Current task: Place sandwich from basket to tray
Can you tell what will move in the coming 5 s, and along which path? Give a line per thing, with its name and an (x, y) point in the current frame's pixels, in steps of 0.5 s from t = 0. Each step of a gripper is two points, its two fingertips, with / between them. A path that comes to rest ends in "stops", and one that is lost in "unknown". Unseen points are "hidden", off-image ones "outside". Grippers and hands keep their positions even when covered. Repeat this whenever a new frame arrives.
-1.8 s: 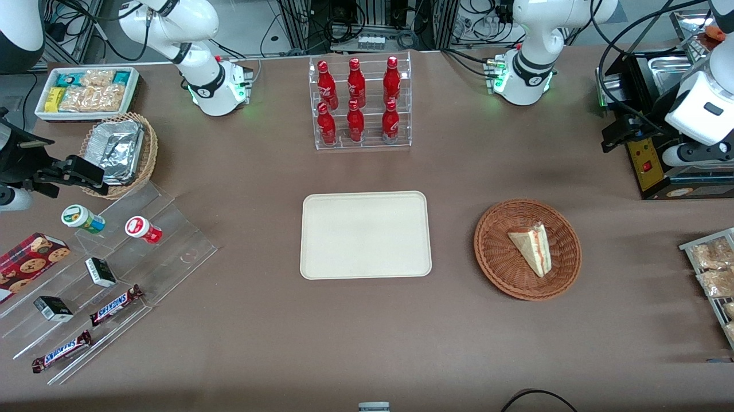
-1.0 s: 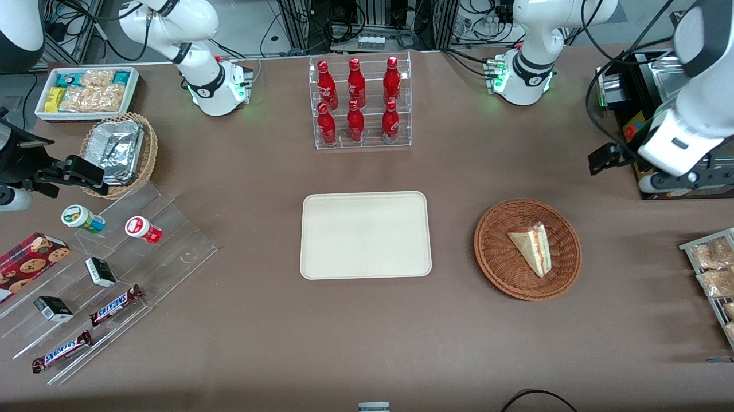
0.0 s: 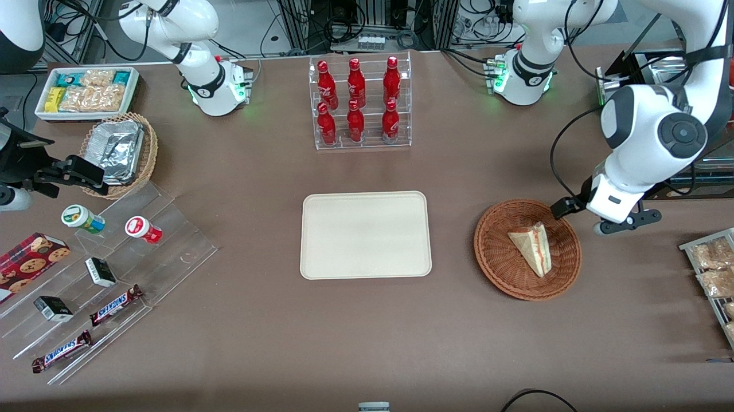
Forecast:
triangular sandwich: (532, 247) (532, 247) (532, 247) (532, 247) (533, 248) (527, 248) (508, 244) (488, 240) (456, 240) (423, 239) (395, 238)
gripper: (556, 217)/(590, 208) (542, 228)/(572, 215) (530, 233)/(559, 221) (524, 238)/(551, 227) (530, 237)/(539, 233) (537, 237)/(541, 235) (532, 230)/(537, 228) (489, 218)/(495, 217) (443, 211)/(448, 211) (410, 216)/(415, 216) (394, 222)/(399, 222)

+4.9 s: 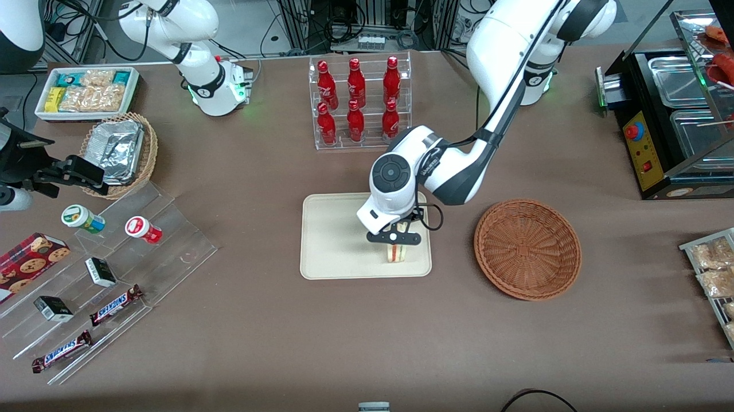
gripper: (396, 221)/(401, 221) (390, 223)/(395, 223) (385, 224)/(399, 225) (374, 226)/(405, 227) (369, 232)/(403, 232) (401, 242)/(437, 238) (451, 256)/(489, 245) (498, 258)/(537, 246) (541, 252)/(582, 242) (588, 230)/(632, 222) (614, 201)/(661, 194)

